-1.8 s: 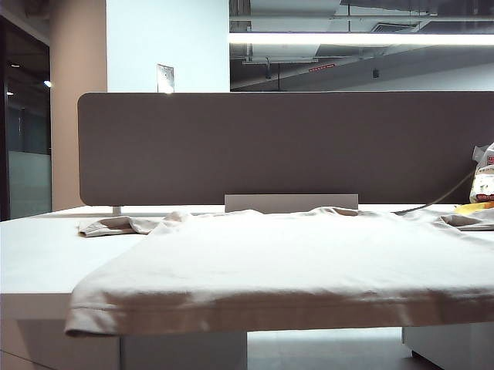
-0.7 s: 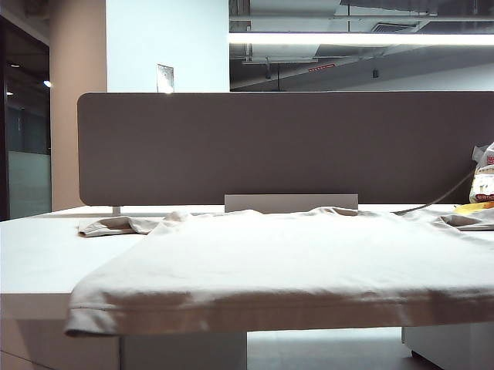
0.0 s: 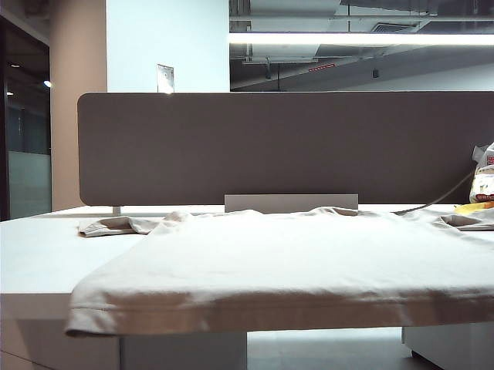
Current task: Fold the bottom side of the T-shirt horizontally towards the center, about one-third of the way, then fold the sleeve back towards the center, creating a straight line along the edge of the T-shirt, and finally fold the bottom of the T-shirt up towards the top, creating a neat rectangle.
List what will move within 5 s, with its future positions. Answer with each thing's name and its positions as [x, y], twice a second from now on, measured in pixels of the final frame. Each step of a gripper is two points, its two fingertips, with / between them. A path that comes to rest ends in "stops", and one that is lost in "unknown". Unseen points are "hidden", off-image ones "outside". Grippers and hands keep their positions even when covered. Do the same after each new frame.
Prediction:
robot's left gripper: outside outside outside outside outside/[27, 251] [29, 331]/[88, 281] [41, 332]/[99, 282] [55, 316]/[96, 280] [57, 314]/[95, 281] [57, 315]/[90, 289] [72, 334]/[105, 307]

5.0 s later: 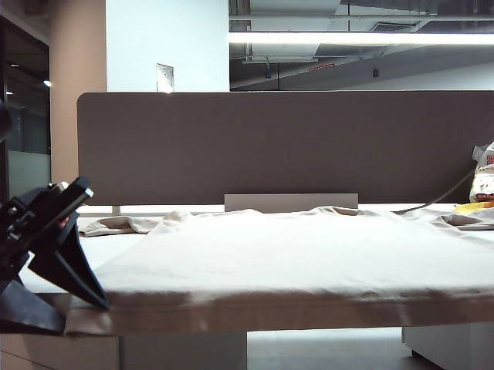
beige T-shirt: [293, 268] [297, 267] [300, 253] [299, 231] [299, 225] [301, 227] [303, 227] [302, 225] [301, 224] [299, 228] [297, 230]
robot's left gripper: [72, 333]/[105, 306] [87, 324]/[92, 320] [113, 277]/[116, 274] [126, 199]/[129, 197] [126, 189]/[129, 187] [142, 196]/[144, 194] [149, 205]/[151, 204] [147, 195]/[150, 194] [152, 200]/[155, 199] [127, 201]/[172, 190] [119, 229]/[166, 210]
robot's right gripper: outside outside outside outside outside [464, 190]/[466, 192] [464, 189]/[466, 190] [457, 192]/[459, 193] [455, 196]/[457, 197] [436, 180]/[480, 206] [453, 204]/[488, 224]

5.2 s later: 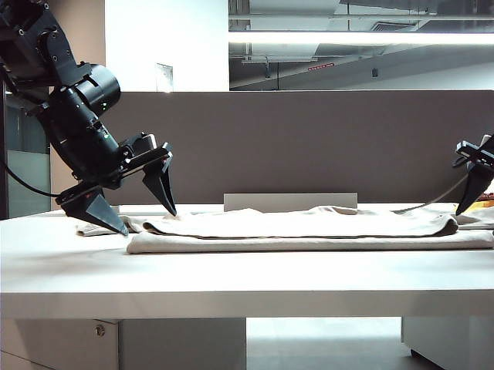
beige T-shirt: [297, 230] [297, 230] [297, 230] [297, 230] [297, 231] [297, 234] [290, 245] [274, 253] [269, 257] stops
robot's left gripper: [127, 233]/[174, 214] [129, 243]/[178, 223] [137, 248]/[172, 235] [140, 248]/[170, 237] [144, 249]/[163, 241] [145, 252]/[148, 251] [92, 270]/[95, 269] [56, 272]/[60, 271] [33, 274]/[98, 251] [59, 185]/[115, 172] [62, 196]/[117, 186]
robot's right gripper: [457, 214]/[492, 234] [465, 223]/outside [474, 228]/outside [477, 230]/outside [484, 241]/[488, 243] [492, 249]/outside outside outside outside outside outside

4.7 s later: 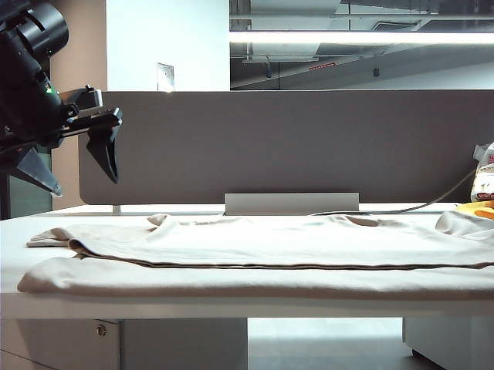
robot's left gripper: [61, 190]/[116, 179] [67, 203]/[119, 194] [34, 205]/[85, 196] [18, 231]/[70, 221] [38, 238]/[76, 230] [55, 238]/[62, 237] [73, 230]/[75, 229] [147, 201]/[150, 201] [199, 203]/[201, 203] [193, 206]/[229, 193] [171, 208]/[210, 196]
robot's right gripper: outside outside outside outside outside outside outside [461, 185]/[463, 187] [398, 185]/[400, 187] [368, 177]/[407, 204] [384, 188]/[410, 208]

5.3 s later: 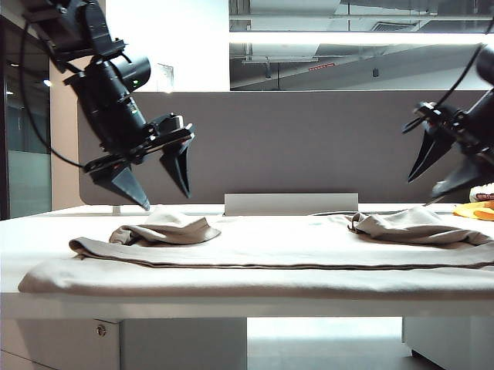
beige T-shirt: [272, 255] [272, 255] [272, 255] [272, 255] [272, 255] [272, 255] [272, 255] [272, 255] [273, 256] [277, 253] [282, 234]
robot's left gripper: [148, 208]/[188, 197] [122, 198]/[163, 183] [75, 220]/[123, 202] [34, 245]/[88, 223] [15, 273]/[72, 251] [24, 266]/[79, 244] [28, 278]/[76, 260] [42, 270]/[72, 259] [56, 278]/[64, 275] [75, 258]/[79, 257] [100, 186]/[103, 186]
robot's right gripper: [408, 181]/[431, 196] [442, 190]/[470, 208] [478, 186]/outside outside outside outside outside outside outside outside outside

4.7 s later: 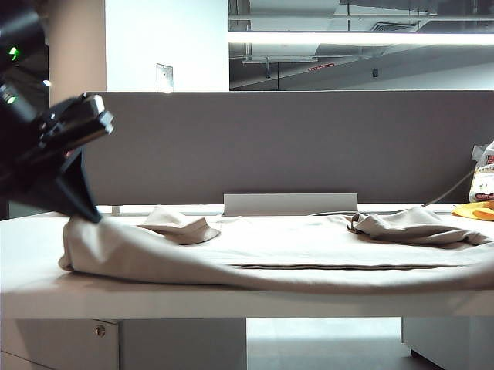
beige T-shirt: [279, 251] [285, 223] [290, 209] [293, 210] [295, 214] [296, 221] [296, 227] stops
robot's left gripper: [92, 221]/[95, 220] [108, 172]/[111, 172] [143, 174]/[145, 173] [141, 170]/[143, 170] [149, 188]/[151, 188] [150, 186]/[159, 186] [119, 181]/[158, 181] [120, 148]/[126, 148] [75, 108]/[83, 106] outside outside
robot's right gripper: outside outside [475, 166]/[478, 167] [431, 168]/[433, 169] [421, 178]/[423, 179] [417, 174]/[432, 181] [412, 171]/[434, 182] [428, 155]/[429, 156] [458, 137]/[460, 137] outside outside

